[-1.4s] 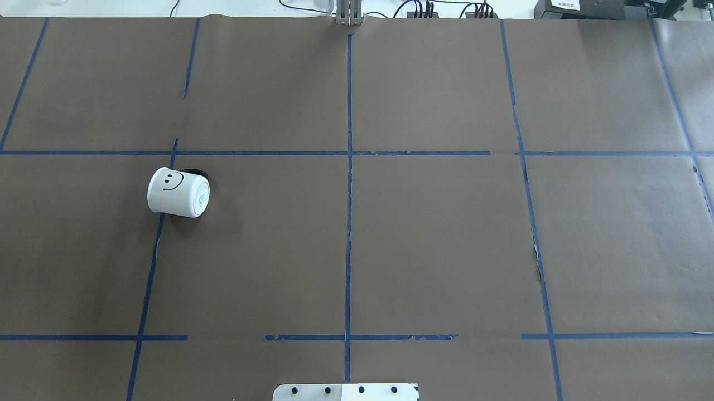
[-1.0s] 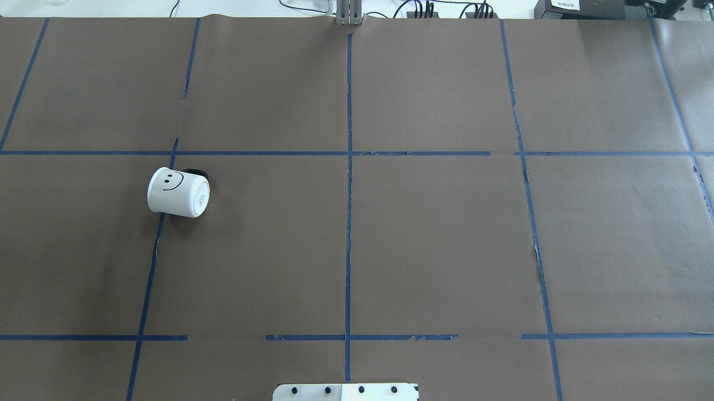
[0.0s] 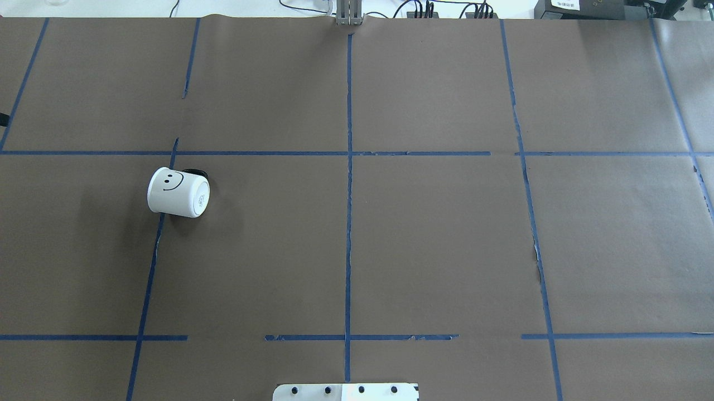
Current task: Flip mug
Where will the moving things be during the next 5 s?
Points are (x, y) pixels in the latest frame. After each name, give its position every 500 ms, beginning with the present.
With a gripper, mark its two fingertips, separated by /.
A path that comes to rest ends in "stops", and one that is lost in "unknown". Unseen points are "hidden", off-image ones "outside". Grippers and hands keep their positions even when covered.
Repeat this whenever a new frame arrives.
white smiley mug with black handle: (178, 193) (178, 193) (178, 193) (178, 193) (178, 193) (179, 193) (180, 193) (181, 194) (187, 192) (195, 192) (211, 191)
robot's left gripper: outside/(3, 122) (37, 133)/(68, 133) (67, 148)/(92, 143) (93, 168)/(112, 155) (133, 174)/(148, 157) (153, 181)/(168, 165) (161, 188)/(176, 173) (170, 189)/(182, 178) (180, 185)/(186, 180) (194, 178)/(195, 176) (211, 181)/(212, 180)

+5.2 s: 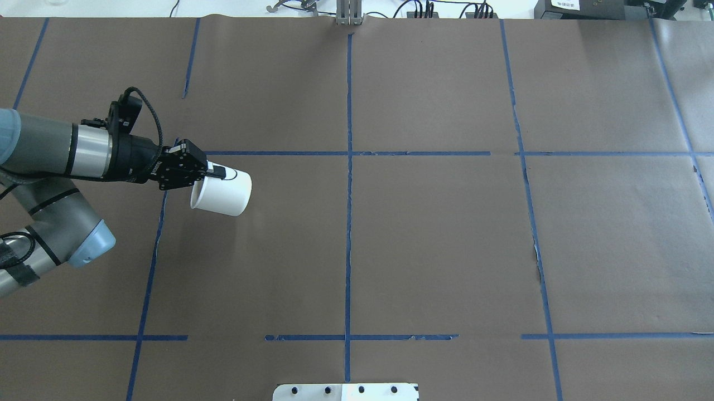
white smiley mug with black handle: (221, 190) (259, 190) (298, 190) (332, 190) (338, 199) (344, 207) (349, 214) stops
robot's left gripper: (224, 176)/(225, 174) (263, 160)/(266, 158) (322, 151)/(325, 150) (354, 179)/(357, 178) (360, 195)/(364, 195) (359, 204)/(363, 204) (362, 209)/(370, 210) (349, 209)/(392, 211) (329, 176)/(376, 179) (253, 130)/(300, 141) (153, 90)/(196, 108)

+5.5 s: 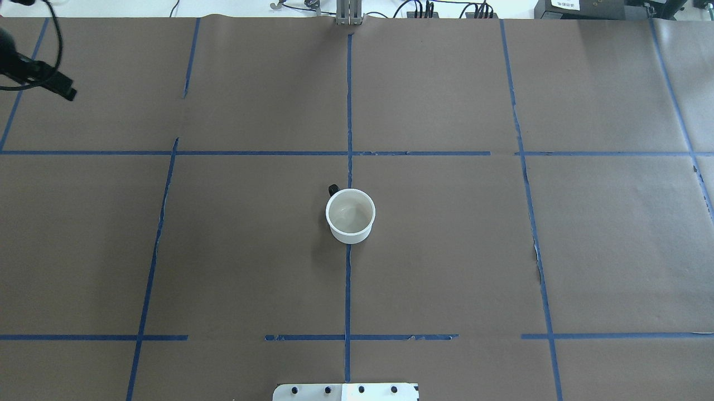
robot's left gripper: (28, 80)/(73, 97) outside outside outside outside outside outside outside outside outside outside

